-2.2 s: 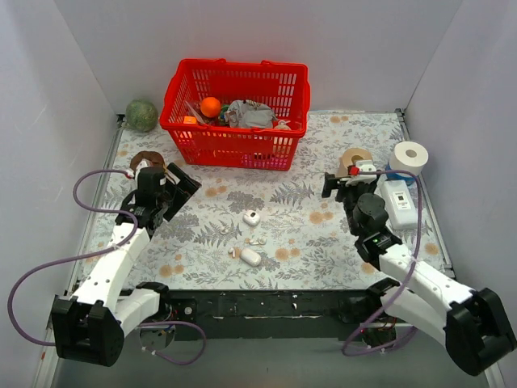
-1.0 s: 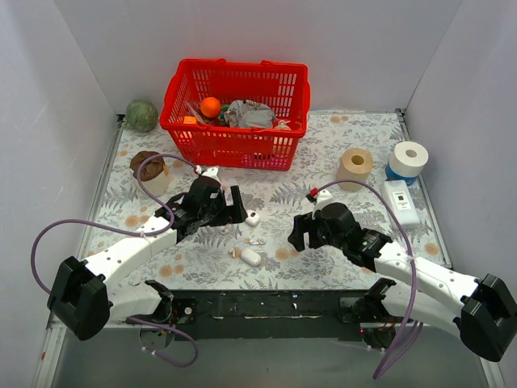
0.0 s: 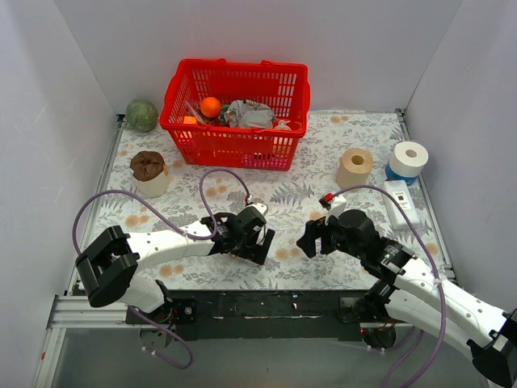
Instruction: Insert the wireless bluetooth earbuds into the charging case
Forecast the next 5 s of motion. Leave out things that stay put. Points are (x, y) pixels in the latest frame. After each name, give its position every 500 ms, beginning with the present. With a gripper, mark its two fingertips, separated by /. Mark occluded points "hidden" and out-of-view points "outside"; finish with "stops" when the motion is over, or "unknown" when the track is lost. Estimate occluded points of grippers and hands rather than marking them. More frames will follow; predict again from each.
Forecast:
robot's left gripper: (236, 247)/(263, 258) (237, 246)/(262, 259) (239, 251)/(260, 263) (241, 251)/(260, 262) (244, 215)/(262, 227) (255, 220)/(268, 240) stops
robot's right gripper: (297, 242)/(316, 232) (298, 242)/(317, 233) (298, 242)/(317, 233) (298, 242)/(317, 233) (289, 219)/(310, 208) (268, 213)/(287, 198) (256, 230)/(273, 215) (259, 225)/(276, 212) (266, 218)/(282, 206) (263, 220)/(272, 212) (264, 219)/(267, 216)

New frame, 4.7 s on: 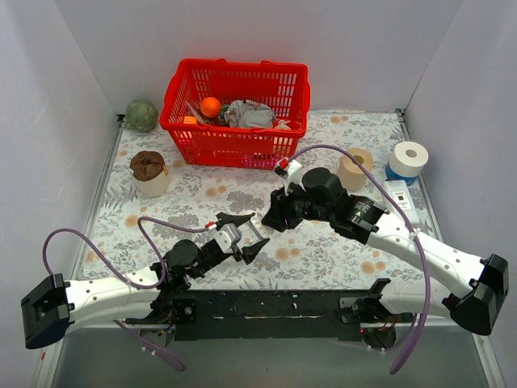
white oval charging case: (260, 227) (261, 226) (269, 212) (271, 213) (272, 216) (272, 218) (271, 218) (268, 217) (253, 217) (217, 212) (196, 208)
robot's left gripper: (255, 217)/(269, 238) (255, 216)/(270, 236) (245, 206)/(270, 226) (260, 205)/(272, 233) (273, 216)/(278, 240) (275, 214)/(279, 235) (278, 217)/(280, 235) (278, 223)/(279, 231) (266, 223)/(269, 231) (226, 211)/(231, 217) (207, 207)/(213, 211)
robot's right gripper: (262, 220)/(269, 214) (266, 217)/(266, 217) (273, 202)/(273, 202) (287, 192)/(287, 192) (277, 204)/(277, 204) (272, 208)/(272, 208) (269, 209)/(269, 209) (269, 208)/(269, 208) (267, 206)/(282, 181) (266, 228)/(275, 217) (229, 237)/(239, 220)

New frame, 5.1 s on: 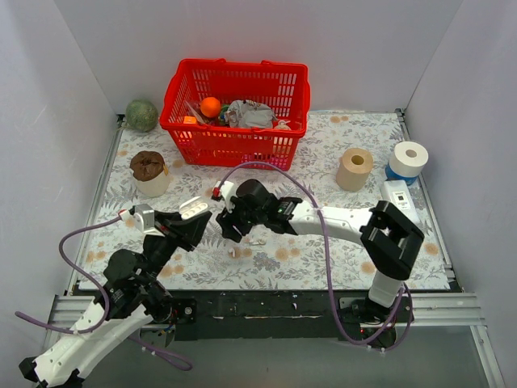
robot's right gripper: (222, 235)/(230, 221) (215, 236)/(219, 227) (218, 238)/(222, 231) (219, 237)/(224, 228) (222, 232)/(227, 224) (218, 239)/(226, 227) (214, 241)/(221, 229) (214, 241)/(220, 230) (217, 239)/(223, 229) (220, 234)/(225, 228) (224, 229)/(226, 227)

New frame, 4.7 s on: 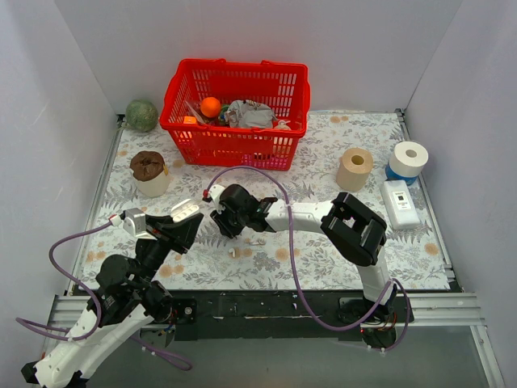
white oval charging case: (185, 210) (185, 210) (196, 206) (235, 209) (265, 215) (267, 218) (266, 218) (266, 217) (262, 212) (242, 213) (227, 215)
white earbud: hidden hidden (261, 190) (274, 208) (284, 228) (278, 227) (273, 224) (271, 222) (268, 216) (249, 216) (234, 217)
robot's left gripper: (196, 209)/(202, 212) (196, 209)/(202, 212) (202, 207)/(208, 210) (250, 213)/(254, 220) (275, 220)/(275, 228) (276, 227)/(275, 236) (276, 226)/(275, 235) (276, 224)/(275, 233) (272, 217)/(272, 226) (243, 213)/(246, 222) (238, 216)/(241, 224)
robot's right gripper: (222, 232)/(226, 227) (226, 226)/(226, 226) (246, 210)/(246, 210) (285, 203)/(285, 203) (288, 230)/(288, 230) (281, 227)/(281, 227) (274, 223)/(274, 223) (274, 223)/(274, 222) (282, 219)/(288, 201) (274, 242)/(280, 235) (259, 241)/(262, 238)

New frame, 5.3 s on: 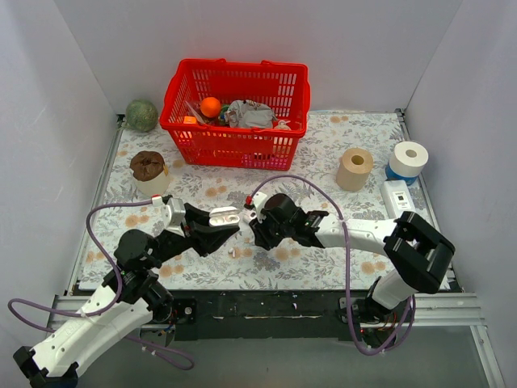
white oval charging case: (225, 217) (226, 217) (227, 217) (228, 218) (229, 218) (240, 209) (271, 212) (271, 221) stops
white earbud: (231, 219) (232, 219) (233, 220) (234, 221) (235, 221) (247, 212) (276, 218) (276, 227) (275, 230) (275, 230) hidden
white earbud: hidden hidden hidden hidden hidden (279, 197) (282, 217) (272, 218) (264, 221) stops
robot's left gripper: (235, 217)/(239, 225) (236, 218)/(240, 226) (238, 219)/(241, 226) (238, 220)/(242, 227) (239, 221)/(242, 228) (248, 212)/(252, 219) (279, 219)/(280, 227) (281, 229)/(280, 237) stops
robot's right gripper: (255, 242)/(260, 236) (257, 243)/(262, 237) (257, 242)/(262, 235) (262, 236)/(265, 233) (267, 231)/(267, 231) (280, 197)/(280, 197) (284, 217)/(284, 217) (274, 218)/(274, 218) (266, 220)/(266, 220) (266, 220)/(266, 220) (265, 225)/(267, 215)

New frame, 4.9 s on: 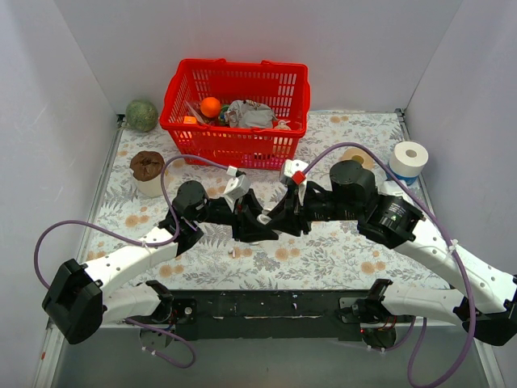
white oval charging case: (270, 221) (270, 218) (267, 216) (266, 214) (262, 210) (241, 181) hidden hidden (226, 201) stops
robot's left gripper: (280, 230)/(279, 237) (278, 227)/(277, 235) (276, 222)/(276, 231) (276, 219)/(276, 228) (276, 217)/(276, 225) (247, 188)/(252, 189) (237, 204)/(243, 202) (232, 205)/(239, 202) (215, 209)/(230, 203) (211, 195)/(231, 185) (234, 210)/(256, 207)
robot's right gripper: (265, 224)/(267, 215) (281, 195)/(282, 194) (273, 200)/(273, 200) (270, 206)/(270, 206) (273, 207)/(273, 207) (295, 205)/(297, 205) (293, 218)/(295, 217) (292, 220)/(295, 219) (292, 222)/(295, 220) (293, 221)/(296, 219) (286, 230)/(287, 230)

